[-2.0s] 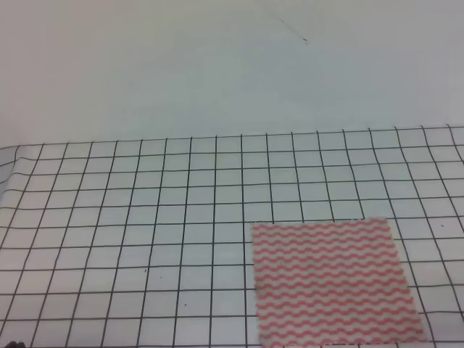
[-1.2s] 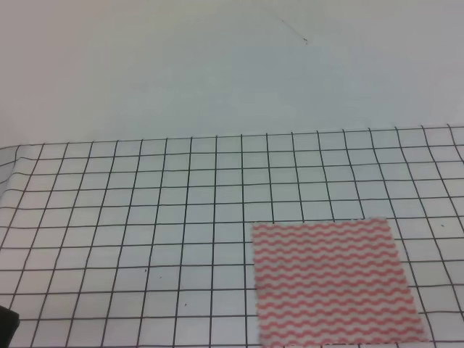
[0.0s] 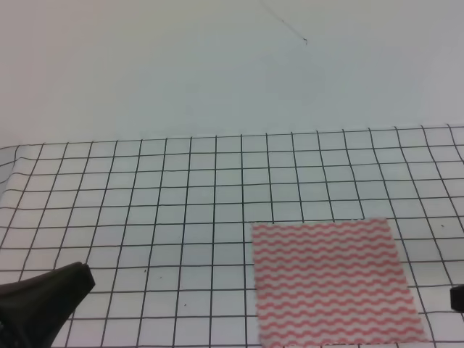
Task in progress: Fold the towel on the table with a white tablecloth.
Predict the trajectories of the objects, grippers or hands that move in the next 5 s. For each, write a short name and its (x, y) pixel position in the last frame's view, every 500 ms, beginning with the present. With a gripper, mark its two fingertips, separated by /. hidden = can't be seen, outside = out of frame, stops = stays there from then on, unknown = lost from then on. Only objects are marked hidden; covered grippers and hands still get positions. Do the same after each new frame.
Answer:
pink and white wavy-striped towel: (332, 284) (332, 284) (332, 284) (332, 284) (328, 279) (326, 278) (323, 263) (324, 249) (325, 243) stops
left gripper: (86, 265)/(94, 284) (86, 263)/(94, 284) (88, 261)/(96, 281) (94, 267)/(102, 288) (96, 269)/(103, 290) (96, 270)/(103, 290) (90, 269)/(96, 289) (89, 268)/(94, 288) (97, 275)/(102, 296) (101, 279)/(106, 300) (101, 280)/(106, 301)
right gripper: (452, 307)/(451, 289) (433, 331)/(431, 315) (427, 343)/(426, 330) (418, 344)/(417, 332) (404, 332)/(404, 319) (398, 322)/(398, 310) (388, 279)/(389, 268) (378, 246)/(379, 235) (382, 235)/(383, 224) (375, 218)/(375, 207) (359, 206)/(359, 195)

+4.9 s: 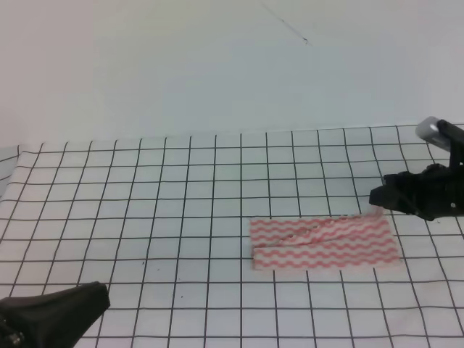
left gripper: (104, 283)/(109, 305) (92, 271)/(97, 291) (86, 273)/(90, 292) (83, 274)/(86, 292) (83, 274)/(86, 292) (83, 274)/(86, 293) (83, 275)/(87, 293) (84, 275)/(87, 294) (84, 276)/(87, 294) (86, 279)/(90, 298) (87, 278)/(91, 297)
right gripper: (370, 202)/(371, 191) (330, 217)/(326, 206) (325, 224)/(306, 213) (321, 233)/(293, 224) (317, 244)/(290, 239) (315, 245)/(288, 239) (312, 239)/(286, 229) (310, 233)/(285, 219) (310, 233)/(286, 220) (334, 170)/(323, 162) (352, 193)/(344, 184)

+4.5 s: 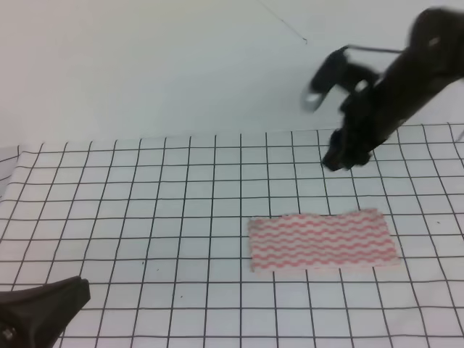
pink and white wavy-striped towel: (323, 241) (323, 241) (323, 241) (323, 241) (322, 240) (321, 239) (314, 239) (305, 239) (297, 239) (290, 242) (285, 243)
left gripper: (86, 279)/(90, 298) (87, 278)/(91, 297) (88, 277)/(92, 296) (89, 276)/(92, 295) (89, 277)/(92, 295) (89, 277)/(93, 296) (91, 279)/(94, 298) (92, 282)/(96, 300) (94, 284)/(98, 303) (95, 286)/(98, 305) (97, 290)/(99, 309)
right gripper: (334, 170)/(323, 162) (352, 193)/(344, 184) (371, 216)/(364, 206) (377, 228)/(371, 217) (375, 232)/(369, 222) (372, 236)/(367, 227) (357, 234)/(351, 224) (337, 230)/(332, 220) (318, 225)/(313, 215) (288, 236)/(283, 226) (267, 242)/(262, 232)

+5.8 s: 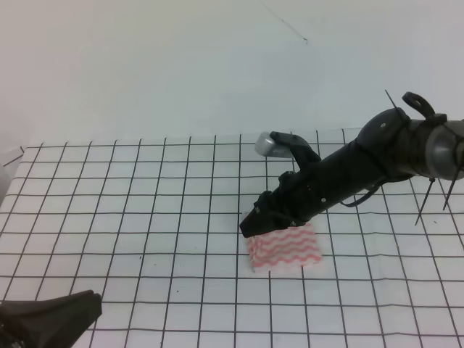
right gripper: (245, 236)/(240, 226) (248, 240)/(243, 230) (252, 229)/(247, 219) (268, 222)/(262, 212) (288, 229)/(282, 219) (304, 236)/(297, 227) (298, 247)/(292, 238) (278, 268)/(271, 258) (268, 262)/(262, 252) (267, 248)/(261, 238) (310, 218)/(301, 202)

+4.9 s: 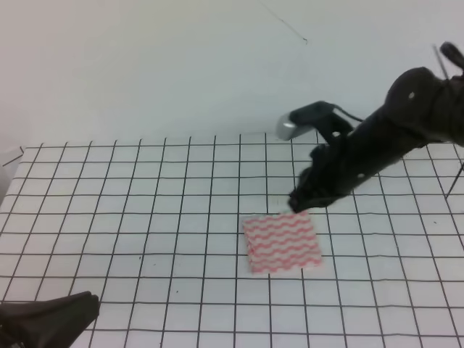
pink and white wavy-striped towel: (281, 242) (281, 242) (281, 243) (282, 245) (286, 246) (302, 243) (305, 245) stops
left gripper: (96, 295)/(99, 314) (96, 295)/(99, 314) (96, 295)/(99, 314) (96, 295)/(99, 314) (96, 295)/(99, 314) (96, 295)/(99, 314) (99, 299)/(101, 319) (99, 300)/(101, 320) (102, 306)/(104, 326) (102, 306)/(104, 326) (96, 295)/(98, 314)
right gripper: (296, 212)/(289, 203) (317, 230)/(307, 205) (306, 240)/(299, 210) (308, 246)/(298, 213) (312, 246)/(301, 212) (325, 235)/(312, 203) (324, 231)/(312, 200) (326, 202)/(312, 185) (324, 217)/(308, 202) (325, 213)/(309, 198) (347, 145)/(333, 124)

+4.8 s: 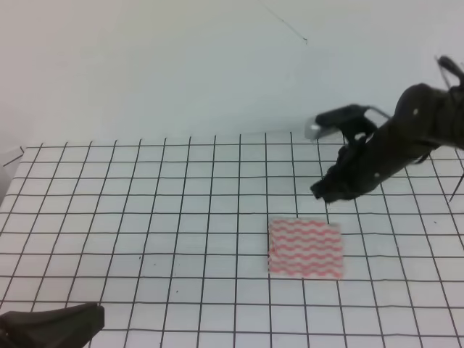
left gripper: (102, 306)/(104, 326) (91, 281)/(93, 299) (100, 261)/(103, 279) (112, 247)/(117, 265) (81, 252)/(87, 269) (49, 257)/(58, 273) (21, 270)/(32, 284) (12, 317)/(21, 323) (6, 345)/(14, 346) outside outside
right gripper: (326, 202)/(312, 189) (367, 87)/(355, 58) outside outside outside outside outside outside outside outside outside

